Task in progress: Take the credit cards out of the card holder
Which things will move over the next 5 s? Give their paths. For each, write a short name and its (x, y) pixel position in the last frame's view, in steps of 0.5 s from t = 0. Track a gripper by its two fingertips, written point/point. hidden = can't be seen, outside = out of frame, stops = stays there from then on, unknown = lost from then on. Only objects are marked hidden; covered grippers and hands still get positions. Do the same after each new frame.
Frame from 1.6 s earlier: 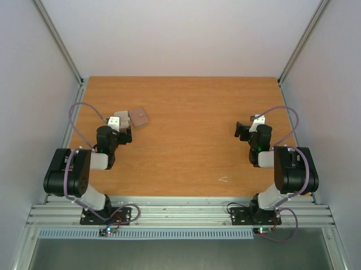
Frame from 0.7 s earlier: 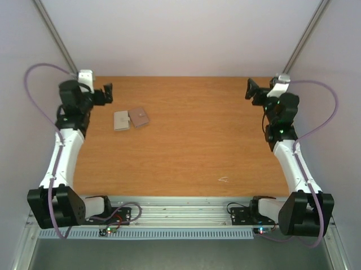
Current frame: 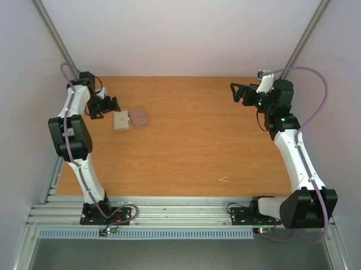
cream card holder: (122, 120) (122, 120) (122, 120) (123, 119) (124, 107) (135, 87) (155, 87) (160, 94) (166, 107) (169, 116) (163, 113)
robot's left gripper: (104, 117)/(120, 111) (109, 131)/(122, 126) (113, 128)/(123, 124) (119, 125)/(120, 125) (112, 113)/(113, 113) (131, 95)/(132, 95) (145, 100)/(145, 100) (149, 103)/(149, 103) (151, 116)/(153, 126) (156, 108)/(155, 119) (159, 111)/(159, 112)
robot's right gripper: (230, 89)/(249, 82) (224, 96)/(244, 89) (223, 100)/(242, 93) (222, 98)/(241, 92) (216, 90)/(232, 82) (181, 88)/(192, 72) (164, 91)/(170, 77) (159, 91)/(159, 90) (171, 110)/(170, 107) (171, 118)/(170, 115) (170, 114)/(170, 106)

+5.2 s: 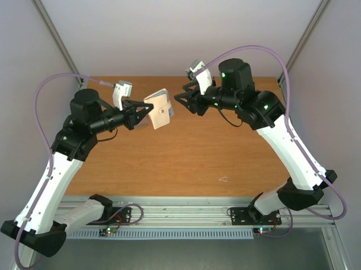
cream card holder: (159, 109) (152, 109) (151, 109) (151, 109) (152, 106) (156, 108) (158, 112) (162, 112) (164, 116) stops
robot's left gripper: (151, 106)/(152, 106) (143, 106)/(145, 106) (144, 106)/(145, 106) (144, 106)/(145, 106) (144, 104)/(145, 104) (148, 106)/(149, 106) (149, 109)/(150, 110) (153, 109)/(154, 110) (154, 111)/(155, 112) stops
robot's right gripper: (175, 100)/(180, 88) (154, 113)/(158, 101) (152, 110)/(155, 103) (154, 114)/(156, 107) (157, 106)/(157, 106) (179, 97)/(180, 95) (181, 119)/(188, 96) (179, 126)/(182, 108) (184, 134)/(181, 112) (180, 128)/(179, 114) (178, 125)/(177, 113)

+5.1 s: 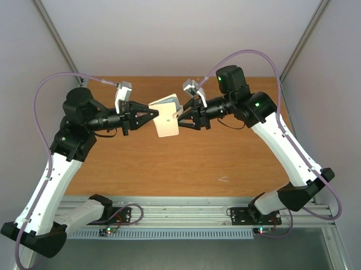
cream card holder: (166, 115) (179, 95) (170, 92) (159, 92) (153, 92) (151, 96) (147, 102) (146, 99) stops
blue credit card: hidden hidden hidden (157, 92) (157, 92) (158, 95) stops
robot's left gripper: (157, 112)/(157, 112) (143, 102)/(153, 107) (146, 104)/(161, 112) (141, 99)/(160, 109) (124, 98)/(145, 106) (138, 100)/(150, 107) (146, 101)/(146, 102) (145, 101)/(145, 101) (142, 100)/(142, 101) (143, 100)/(143, 101) (144, 102)/(145, 102)
robot's right gripper: (174, 124)/(174, 117) (182, 104)/(182, 103) (171, 100)/(172, 99) (159, 102)/(160, 101) (161, 102)/(162, 101) (163, 105)/(164, 104) (165, 109)/(165, 108) (175, 98)/(180, 86) (180, 90)/(181, 78) (168, 93)/(169, 86) (163, 94)/(164, 87)

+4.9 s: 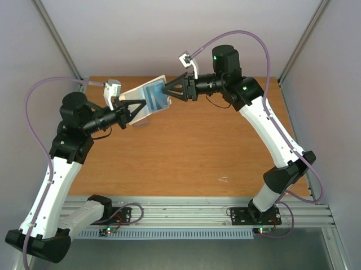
robot's right gripper: (163, 93)/(165, 86) (158, 106)/(157, 101) (160, 105)/(162, 99) (170, 101)/(174, 90) (170, 97)/(171, 86) (165, 92)/(167, 84) (169, 100)/(169, 89) (164, 100)/(165, 90) (165, 97)/(166, 88) (164, 102)/(164, 93) (166, 99)/(167, 90)

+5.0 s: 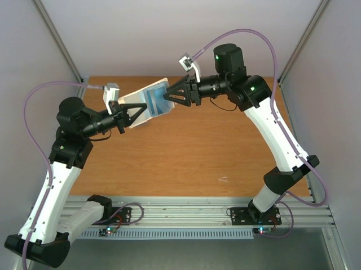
blue credit card: (158, 101) (156, 105) (154, 107) (156, 107) (157, 107) (158, 106) (159, 106) (159, 106) (159, 107) (158, 108) (155, 105)
robot's right gripper: (165, 99)/(166, 90) (161, 105)/(161, 98) (155, 108)/(155, 102) (156, 103)/(156, 103) (155, 106)/(155, 104) (171, 103)/(171, 98) (170, 104)/(171, 98) (168, 103)/(168, 102) (169, 106)/(169, 104) (163, 114)/(163, 108) (160, 106)/(160, 106)

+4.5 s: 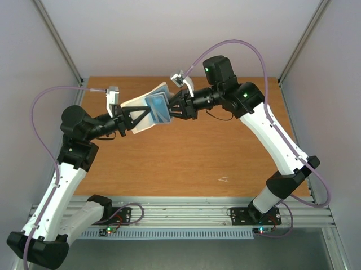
cream card holder: (148, 107) (149, 103) (150, 101) (152, 105) (153, 105) (153, 108) stops
blue credit card: (158, 109) (155, 105) (151, 102) (149, 108) (150, 110) (150, 112) (153, 114) stops
robot's left gripper: (149, 108)/(149, 108) (145, 104)/(150, 110) (144, 108)/(152, 115) (147, 110)/(149, 112) (146, 111)/(146, 111) (145, 115)/(145, 115) (148, 115)/(148, 116) (148, 117)/(148, 117) stops
robot's right gripper: (162, 114)/(162, 109) (161, 105)/(161, 105) (155, 107)/(155, 107) (158, 106)/(158, 106) (165, 107)/(166, 104) (169, 105)/(176, 91) (166, 113)/(166, 105) (163, 116)/(162, 112) (161, 119)/(160, 116) (165, 114)/(164, 108) (158, 118)/(158, 118)

